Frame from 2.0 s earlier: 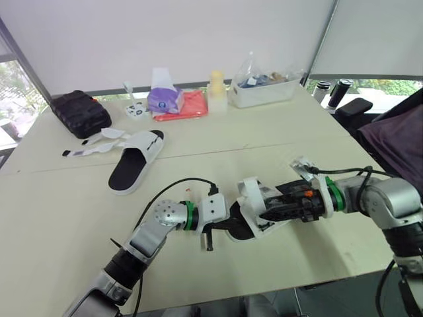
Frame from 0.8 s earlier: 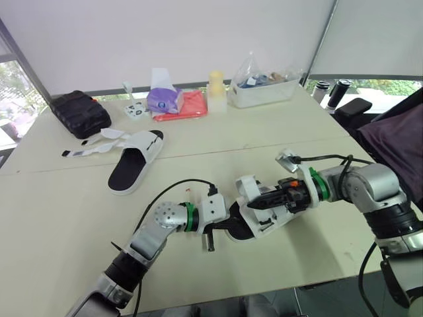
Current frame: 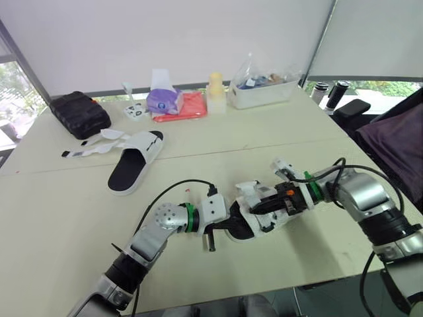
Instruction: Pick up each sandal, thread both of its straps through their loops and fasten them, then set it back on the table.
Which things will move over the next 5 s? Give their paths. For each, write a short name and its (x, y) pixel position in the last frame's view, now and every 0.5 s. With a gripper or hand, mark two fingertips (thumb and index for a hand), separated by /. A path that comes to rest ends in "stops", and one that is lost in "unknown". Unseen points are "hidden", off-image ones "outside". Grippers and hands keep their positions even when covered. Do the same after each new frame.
white and black sandal: (270, 209) (272, 210) (276, 211) (276, 211) (278, 211) (280, 211) (279, 209) (278, 208) (278, 209) (276, 207) (273, 205)
right gripper: (250, 212)/(251, 209) (255, 217)/(257, 211) (264, 210)/(266, 191) (278, 236)/(282, 215) (280, 211)/(284, 201) (277, 257)/(284, 238) (268, 251)/(275, 233) (266, 251)/(272, 236) (268, 255)/(273, 243) (268, 248)/(276, 235) (264, 236)/(275, 224)
hand on the left: outside outside outside outside outside outside (346, 115)/(338, 111) (343, 117)/(336, 113) (339, 122)/(331, 116) (336, 124)/(329, 119) (336, 125)/(329, 119)

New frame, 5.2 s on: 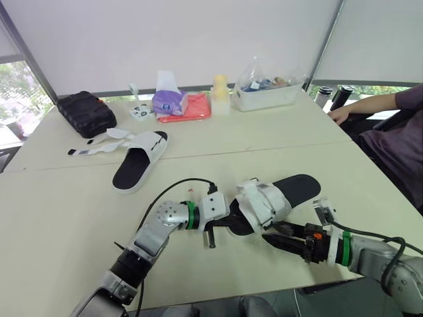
white and black sandal: (272, 204) (275, 208) (282, 217) (286, 221) stops
right gripper: (262, 235)/(272, 225) (266, 232)/(268, 229) (268, 281)/(270, 277) (266, 259)/(268, 255) (256, 204)/(258, 202) (251, 199)/(257, 187) (248, 194)/(254, 178) (250, 190)/(254, 182) (253, 189)/(255, 186) (257, 194)/(261, 188) (271, 191)/(281, 180)

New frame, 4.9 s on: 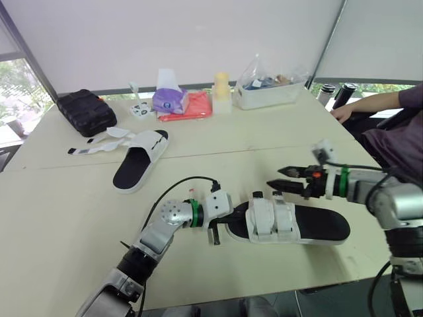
white and black sandal: (288, 223) (290, 224) (284, 222) (293, 188) (307, 144) (304, 152) (303, 158) (310, 160) (311, 160) (308, 160) (307, 159)
white and black sandal: (140, 160) (140, 160) (136, 161) (135, 161) (133, 161) (128, 163) (128, 164) (133, 161) (134, 159) (136, 159) (156, 173)
left gripper: (245, 215)/(242, 221) (215, 203)/(215, 206) (200, 206)/(199, 208) (207, 201)/(207, 204) (212, 179)/(211, 182) (205, 172)/(205, 175) (150, 150)/(176, 158) (128, 140)/(141, 148) (129, 134)/(136, 145) (137, 136)/(141, 144) (170, 156)/(170, 163)
right gripper: (266, 183)/(278, 170) (290, 223)/(297, 217) (274, 218)/(280, 215) (282, 176)/(286, 178) (306, 127)/(309, 130) (306, 142)/(311, 141) (266, 173)/(283, 166) (217, 187)/(235, 174) (211, 183)/(230, 170) (213, 181)/(233, 168) (229, 175)/(250, 164)

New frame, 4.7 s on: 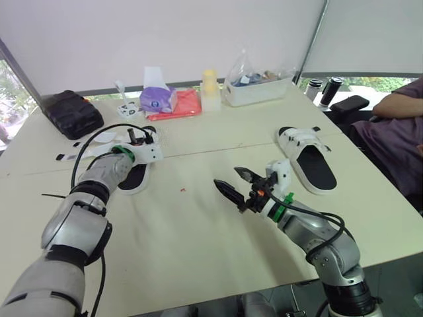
white and black sandal: (137, 158) (169, 183) (178, 203) (186, 204) (184, 204) (186, 204) (184, 204) (185, 204) (183, 204) (178, 205) (176, 205)
left gripper: (141, 137)/(143, 143) (190, 169)/(188, 176) (196, 199)/(193, 203) (204, 201)/(200, 204) (181, 192)/(180, 205) (145, 159)/(152, 185) (108, 126)/(139, 136) (124, 158)/(147, 163) (130, 170)/(151, 174) (150, 167)/(164, 171) (165, 163)/(169, 165)
right gripper: (213, 180)/(234, 168) (240, 172)/(261, 161) (245, 180)/(264, 166) (242, 187)/(259, 172) (241, 207)/(254, 186) (243, 197)/(245, 195) (241, 199)/(243, 197) (231, 199)/(233, 201) (218, 206)/(220, 209) (212, 210)/(214, 213) (210, 210)/(213, 214)
hand on the right: (422, 145)/(418, 148) (420, 144)/(414, 147) outside outside (422, 146)/(418, 149) (422, 151)/(418, 153) (420, 149)/(413, 151) (421, 150)/(415, 152) (421, 151)/(416, 153) (420, 150)/(413, 152) (418, 149)/(409, 151)

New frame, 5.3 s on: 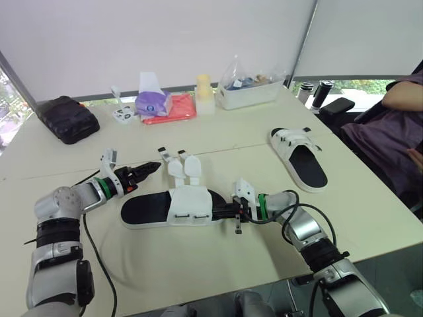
left gripper: (156, 163)/(161, 164) (178, 160)/(184, 162) (175, 155)/(180, 156) (172, 149)/(177, 150) (175, 154)/(177, 160) (180, 161)/(179, 174) (178, 168)/(178, 182) (164, 174)/(170, 184) (165, 181)/(173, 187) (189, 189)/(192, 191) (178, 183)/(180, 185)

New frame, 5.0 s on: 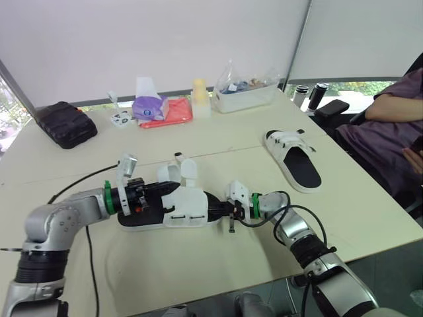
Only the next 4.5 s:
left gripper: (178, 183)/(180, 185) (194, 180)/(195, 183) (190, 189)/(191, 191) (189, 189)/(190, 192) (190, 185)/(191, 187) (192, 180)/(192, 183) (190, 190)/(190, 192) (192, 196)/(192, 198) (187, 203)/(187, 207) (171, 206)/(173, 219)

